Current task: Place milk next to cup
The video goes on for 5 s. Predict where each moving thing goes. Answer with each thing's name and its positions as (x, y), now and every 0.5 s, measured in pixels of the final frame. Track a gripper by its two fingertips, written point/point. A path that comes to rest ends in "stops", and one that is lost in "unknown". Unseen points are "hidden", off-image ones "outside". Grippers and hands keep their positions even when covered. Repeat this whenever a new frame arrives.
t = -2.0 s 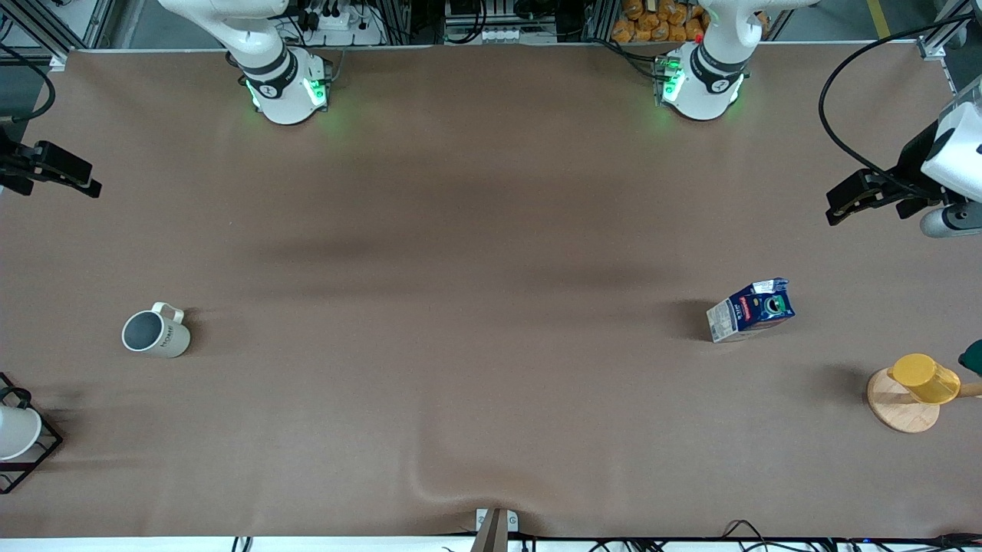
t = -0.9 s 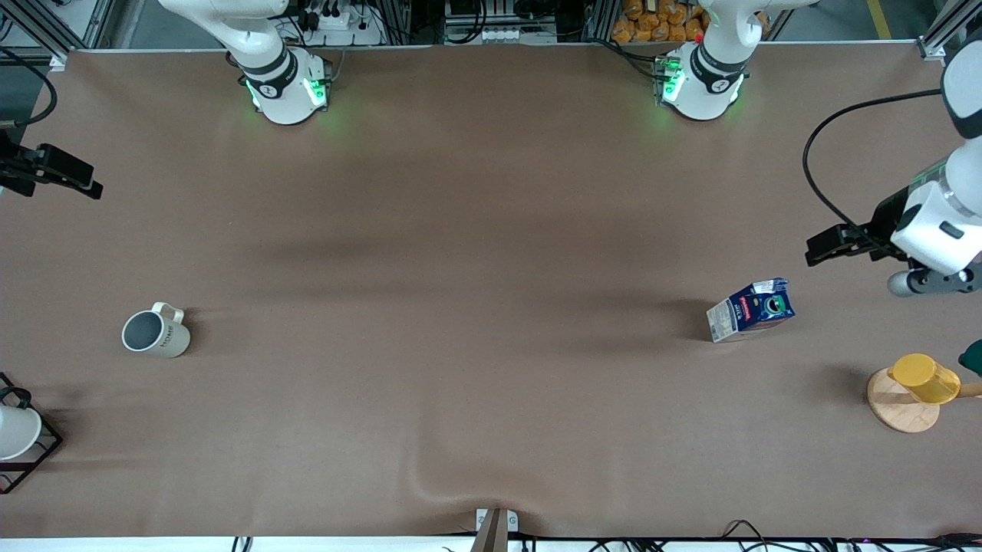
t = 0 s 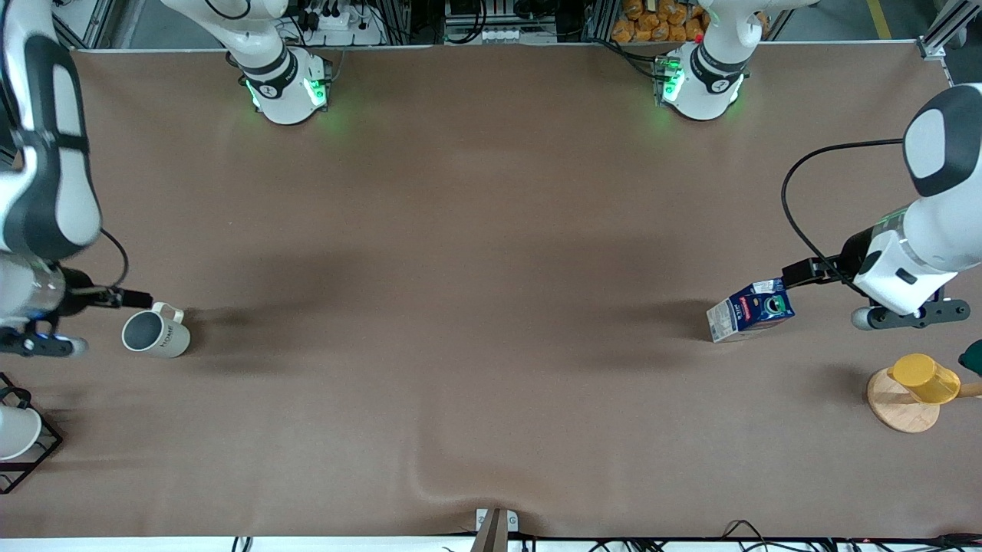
grey mug: (157, 331) (157, 331) (157, 331) (156, 331) (151, 333) (162, 336) (213, 334) (298, 325) (387, 310) (444, 299) (465, 296)
blue and white milk carton: (750, 310) (750, 310) (750, 310) (750, 310) (750, 310) (751, 311) (751, 313) (740, 306) (719, 294) (698, 281) (682, 272)
robot's left gripper: (786, 285)/(839, 278) (768, 291)/(818, 286) (757, 298)/(803, 292) (751, 307)/(796, 301) (752, 308)/(787, 303) (758, 308)/(778, 305) (762, 313)/(783, 310) (747, 300)/(769, 299) (730, 286)/(753, 285) (701, 275)/(725, 273) (687, 266)/(711, 264)
robot's right gripper: (97, 296)/(146, 301) (121, 329)/(165, 328) (142, 328)/(184, 324) (157, 330)/(186, 328) (170, 331)/(173, 331) (156, 334)/(158, 334) (209, 332)/(211, 331) (305, 321)/(308, 321) (397, 306)/(399, 306) (458, 311)/(460, 311) (476, 307)/(478, 307)

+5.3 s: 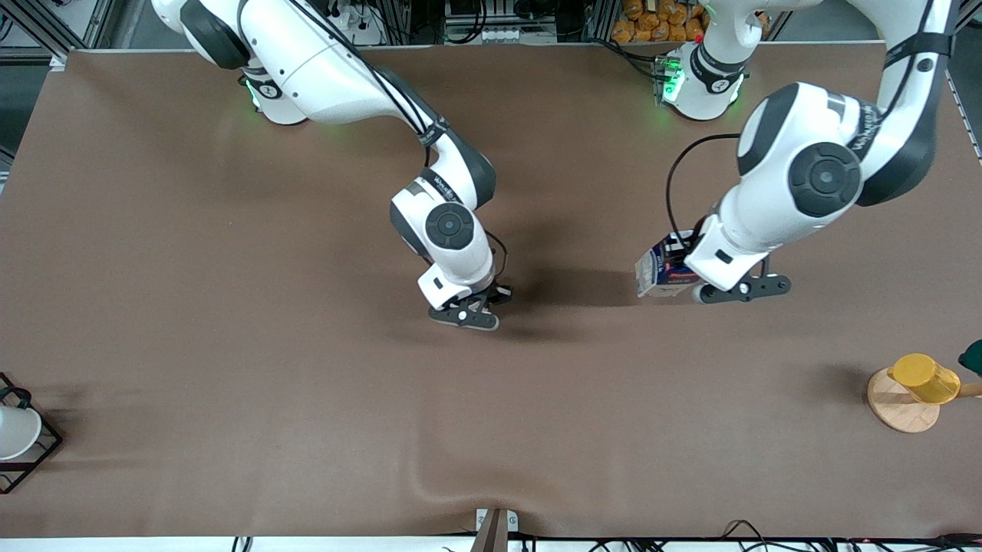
blue and white milk carton: (672, 265) (639, 256) (604, 245) (555, 232) (511, 225) (491, 227) (486, 232) (486, 239) stops
robot's left gripper: (671, 259)/(694, 256) (626, 246)/(648, 242) (607, 239)/(629, 235) (548, 226)/(569, 219) (498, 214)/(519, 208) (471, 214)/(491, 210) (473, 221)/(493, 219) (475, 228)/(495, 227) (475, 236)/(496, 235) (467, 237)/(501, 235) (455, 232)/(505, 228)
robot's right gripper: (484, 302)/(486, 303) (488, 291)/(503, 295) (464, 297)/(504, 310) (412, 309)/(454, 324) (317, 320)/(362, 330) (221, 330)/(266, 340) (134, 292)/(184, 296) (70, 252)/(130, 249) (58, 188)/(120, 188) (55, 178)/(117, 178) (62, 173)/(122, 178)

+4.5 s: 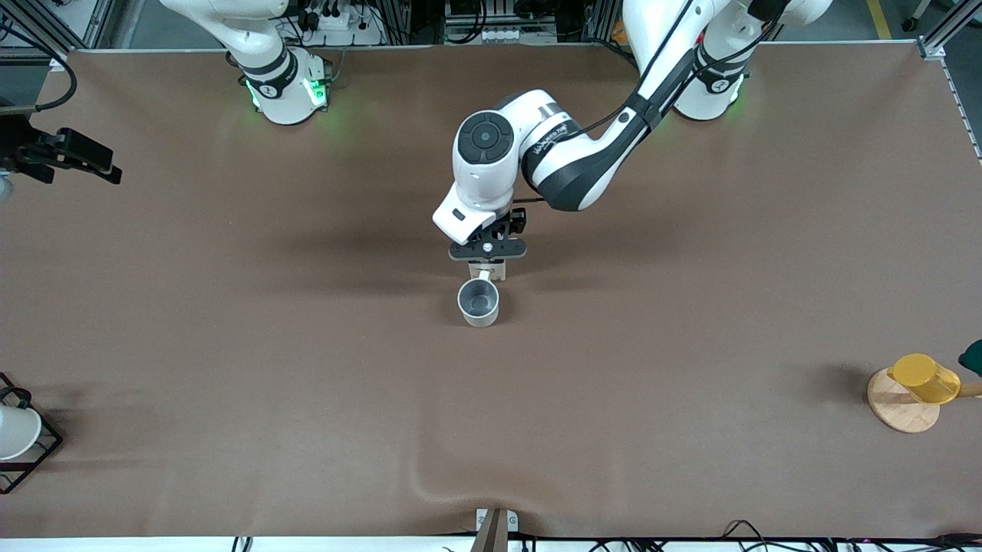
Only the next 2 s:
robot's left gripper: (466, 237)/(501, 236) (458, 231)/(508, 227) (669, 226)/(729, 207) (808, 227)/(873, 208) (854, 211)/(919, 201)

